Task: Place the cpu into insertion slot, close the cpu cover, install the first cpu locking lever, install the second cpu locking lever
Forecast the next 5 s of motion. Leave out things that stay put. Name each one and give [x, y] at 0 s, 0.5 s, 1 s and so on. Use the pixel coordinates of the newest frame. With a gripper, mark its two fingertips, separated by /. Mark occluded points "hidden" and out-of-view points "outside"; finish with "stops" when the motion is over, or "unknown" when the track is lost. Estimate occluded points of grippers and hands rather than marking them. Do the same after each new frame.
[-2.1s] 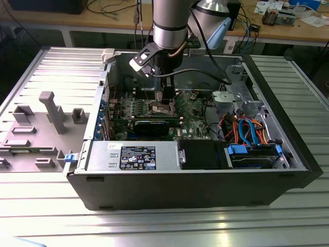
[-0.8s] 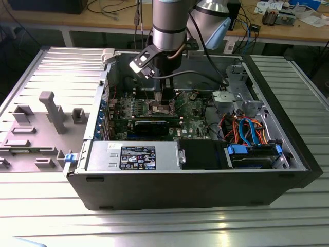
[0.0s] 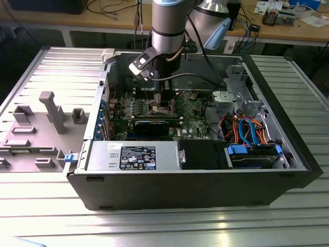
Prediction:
gripper: [164, 105]/[163, 95] [164, 106]/[163, 96] [163, 107]/[162, 98] [163, 109]/[162, 99] [163, 109]/[162, 99] [163, 109]/[162, 99] [163, 110]/[162, 100] [162, 110]/[162, 100] stops

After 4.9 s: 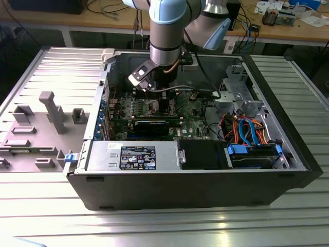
gripper: [162, 112]/[161, 102] [162, 113]/[161, 103] [162, 113]/[161, 103] [162, 113]/[161, 102] [162, 112]/[161, 100] [162, 109]/[162, 98] [162, 106]/[162, 104] [162, 106]/[162, 105] [163, 106]/[163, 106] [163, 107]/[163, 107] [163, 109]/[163, 109]

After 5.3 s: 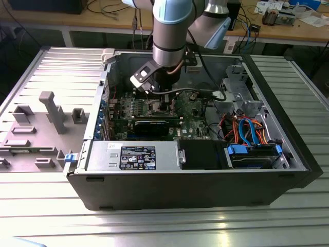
gripper: [163, 109]/[163, 109] [164, 109]/[164, 109] [164, 110]/[164, 110] [164, 110]/[164, 110] [165, 106]/[165, 106] [165, 101]/[165, 101] [165, 100]/[165, 100] [165, 100]/[165, 100] [165, 100]/[165, 100] [166, 100]/[166, 100] [168, 99]/[168, 99]

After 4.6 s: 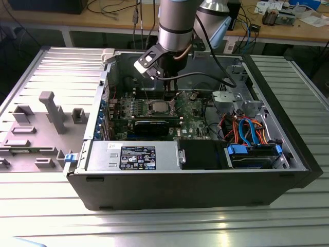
gripper: [167, 100]/[167, 100] [168, 99]/[168, 99] [169, 98]/[169, 98] [170, 97]/[170, 97] [171, 95]/[171, 95] [173, 95]/[173, 95] [178, 95]/[178, 95] [185, 95]/[185, 95] [192, 95]/[192, 95] [195, 96]/[194, 96] [194, 98]/[194, 97]

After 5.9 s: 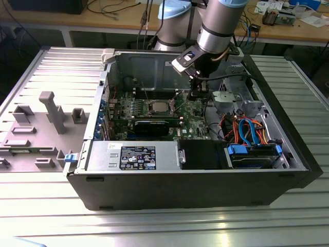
metal cpu cover: [175, 100] [174, 100] [173, 100] [172, 100] [167, 102] [160, 106] stops
thin metal locking lever: [180, 107] [179, 106] [178, 105] [176, 103] [174, 103] [172, 102] [170, 102] [169, 103] [167, 104] [165, 105] [163, 107]
gripper: [191, 99]/[191, 99] [188, 99]/[188, 99] [185, 99]/[185, 99] [182, 99]/[182, 99] [180, 99]/[180, 99] [176, 99]/[176, 99] [173, 100]/[173, 99] [172, 100]/[172, 99] [166, 100]/[166, 100] [164, 102]/[164, 102] [159, 104]/[159, 104]

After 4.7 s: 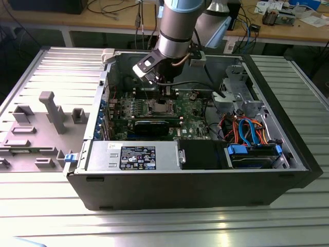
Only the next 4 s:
gripper: [161, 103]/[161, 103] [158, 105]/[158, 105] [156, 107]/[156, 107] [155, 109]/[155, 109] [155, 109]/[155, 109] [157, 107]/[157, 107] [160, 105]/[160, 105] [160, 101]/[160, 101] [160, 100]/[160, 100]

